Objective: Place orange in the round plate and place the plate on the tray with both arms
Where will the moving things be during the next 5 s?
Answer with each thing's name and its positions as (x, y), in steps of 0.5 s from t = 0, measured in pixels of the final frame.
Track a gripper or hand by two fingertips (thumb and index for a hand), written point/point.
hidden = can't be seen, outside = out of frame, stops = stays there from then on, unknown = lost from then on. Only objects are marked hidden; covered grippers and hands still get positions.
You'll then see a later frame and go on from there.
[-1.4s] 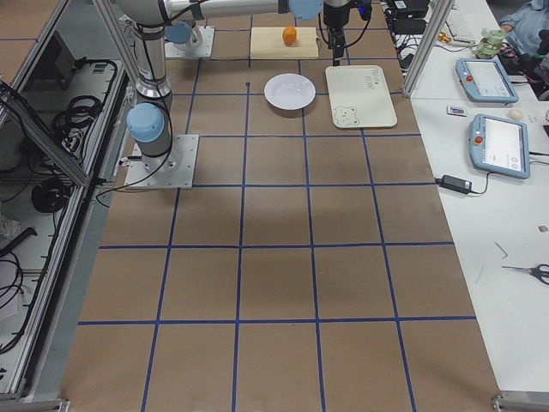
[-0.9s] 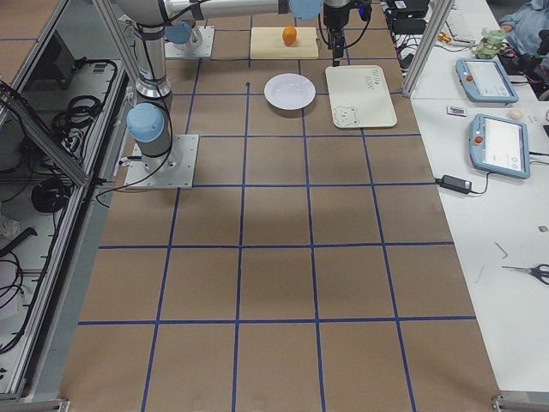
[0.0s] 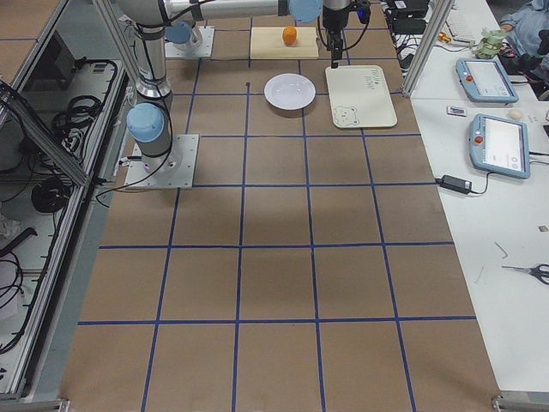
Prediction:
orange: (290, 35) (290, 35) (290, 35) (290, 35) (290, 35) (290, 35) (290, 35) (290, 35) (290, 35) (299, 33) (311, 30)
human hand: outside outside outside outside outside outside (538, 189)/(545, 199) (536, 203)/(541, 210) (533, 217)/(538, 222) (533, 221)/(537, 226) (534, 221)/(537, 227)
robot's left gripper: outside outside outside outside outside/(284, 7) (282, 12)/(282, 23) (284, 20)/(285, 31) (286, 27)/(286, 38) (286, 31)/(287, 42) (292, 30)/(293, 38) (307, 29)/(310, 37)

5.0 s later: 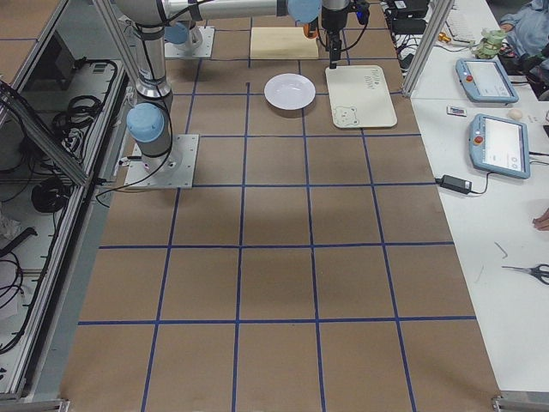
orange: (311, 30) (308, 49) (305, 68) (293, 82) (289, 88) (294, 88) (297, 89) stops
robot's left gripper: (307, 29)/(310, 37) (305, 50)/(310, 58) (301, 68)/(305, 76) (295, 76)/(299, 84) (295, 68)/(301, 79) (304, 42)/(309, 52) (304, 2)/(312, 11) outside outside outside outside
robot's right gripper: (329, 53)/(333, 69) (329, 53)/(333, 69) (327, 54)/(331, 71) (325, 58)/(329, 74) (323, 59)/(326, 75) (315, 64)/(317, 81) (305, 79)/(306, 98) (294, 89)/(294, 109) (288, 95)/(287, 114) stops

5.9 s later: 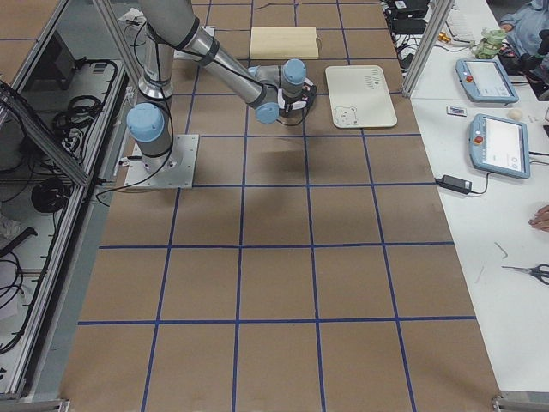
orange: hidden hidden hidden (312, 81) (328, 78) (354, 75) (363, 84) (369, 90) stops
white round plate: (290, 91) (291, 90) (293, 88) (300, 84) (319, 80) (344, 77) (354, 86) (359, 92) stops
robot's right gripper: (292, 97)/(287, 114) (290, 101)/(286, 114) (290, 102)/(289, 107) (295, 99)/(294, 101) (311, 84)/(311, 85) (344, 87)/(343, 88) (357, 99)/(356, 100) (360, 95)/(356, 104) (362, 88)/(356, 106) (331, 59)/(328, 76) (306, 48)/(304, 65)

